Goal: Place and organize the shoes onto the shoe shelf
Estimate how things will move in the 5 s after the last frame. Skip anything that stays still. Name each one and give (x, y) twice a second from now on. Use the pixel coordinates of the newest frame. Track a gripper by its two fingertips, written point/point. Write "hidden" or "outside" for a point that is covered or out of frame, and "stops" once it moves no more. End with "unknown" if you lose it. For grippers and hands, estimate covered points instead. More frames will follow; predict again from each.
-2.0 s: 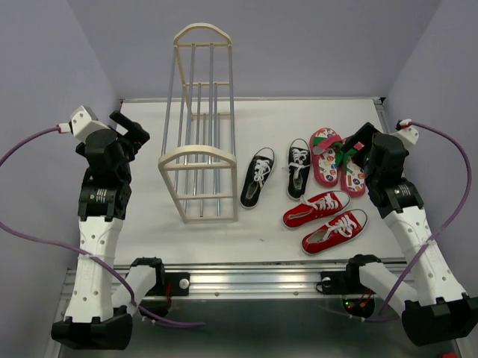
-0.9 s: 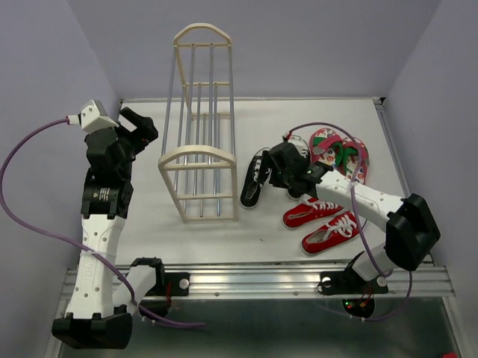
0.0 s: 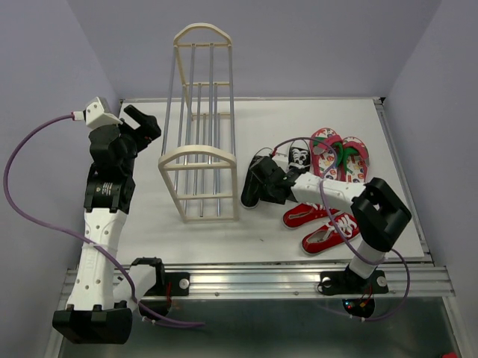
black sneaker: (257, 177) (257, 177) (251, 177) (255, 157) (251, 160) (239, 171) (222, 170) (216, 179) (213, 186) stops
robot's left gripper: (129, 131)/(153, 117) (130, 131)/(153, 117) (131, 131)/(154, 117) (137, 127)/(162, 116) (154, 118)/(177, 113) (164, 115)/(173, 113) stops
robot's right gripper: (252, 194)/(272, 198) (254, 195)/(261, 196) (265, 192)/(265, 192) (276, 170)/(276, 170) (271, 172)/(271, 172) (260, 175)/(260, 175) (243, 171)/(243, 171) (236, 180)/(236, 180) (233, 186)/(234, 186) (229, 188)/(231, 184) (228, 193)/(229, 188)

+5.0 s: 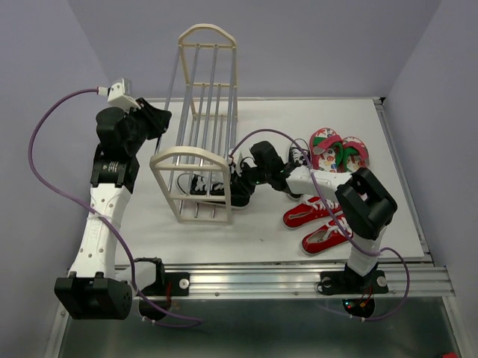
black sneaker: (211, 189) (216, 188) (214, 186) (212, 186) (210, 189) (207, 195) (204, 197) stops
robot's right gripper: (228, 193)/(229, 188) (228, 198)/(234, 177) (228, 180)/(238, 157) (232, 181)/(248, 165) (234, 191)/(239, 187) (229, 187)/(229, 187) (220, 186)/(223, 182) (225, 177)/(243, 165) (287, 158)/(312, 162) (295, 179)/(319, 185) (300, 172)/(324, 179)

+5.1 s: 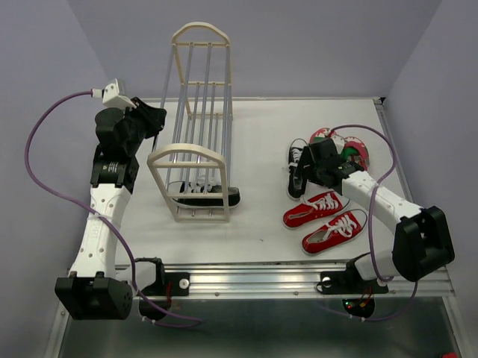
black sneaker: (299, 169) (299, 169) (287, 165) (264, 160) (247, 160) (231, 160) (217, 163) (212, 165) (210, 165) (211, 160) (211, 160)
robot's right gripper: (300, 172)/(324, 180) (300, 185)/(309, 187) (305, 180)/(305, 180) (283, 167)/(284, 167) (267, 160)/(267, 160) (250, 160)/(250, 160) (235, 158)/(235, 157) (231, 162)/(231, 161) (229, 161)/(230, 160) (228, 163)/(243, 151) (229, 162)/(243, 148)

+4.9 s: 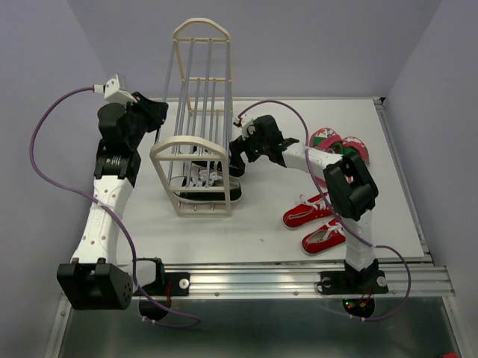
robot's right gripper: (229, 162)/(243, 149) (228, 159)/(242, 143) (221, 129)/(236, 112) (274, 133)/(294, 132) (247, 172)/(267, 166) (243, 170)/(263, 164) (233, 178)/(252, 168) (229, 179)/(244, 168) (226, 179)/(241, 168) (226, 177)/(243, 166) (249, 175)/(271, 167)

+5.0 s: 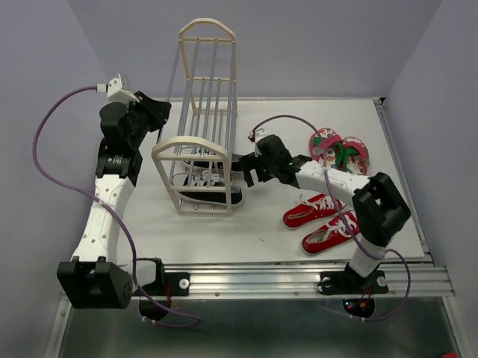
pink flip-flop with green straps: (326, 157) (326, 157) (326, 157) (326, 157) (326, 157) (319, 155) (307, 137) (275, 139) (250, 143) (217, 152) (206, 150)
robot's right gripper: (246, 177)/(268, 168) (296, 159)/(321, 160) (318, 167)/(343, 172) (316, 175)/(340, 180) (316, 175)/(339, 178) (314, 173)/(331, 173) (310, 156)/(329, 153) (287, 166)/(301, 154) (270, 170)/(280, 154) (243, 174)/(248, 155) (230, 173)/(234, 153)

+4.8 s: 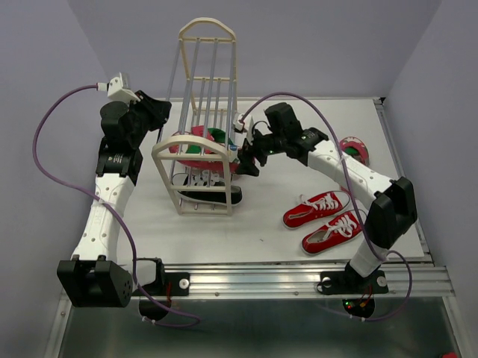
pink flip-flop with green straps: (353, 166) (353, 166) (353, 166) (353, 166) (353, 166) (353, 166) (353, 166) (353, 166) (353, 166) (349, 161) (333, 152)
robot's right gripper: (234, 172)/(239, 152) (226, 174)/(230, 153) (221, 169)/(228, 145) (230, 163)/(242, 139) (306, 139)/(333, 136) (348, 164)/(372, 172) (348, 172)/(372, 180) (343, 181)/(367, 188) (342, 183)/(365, 189) (343, 178)/(364, 182) (337, 154)/(357, 156)

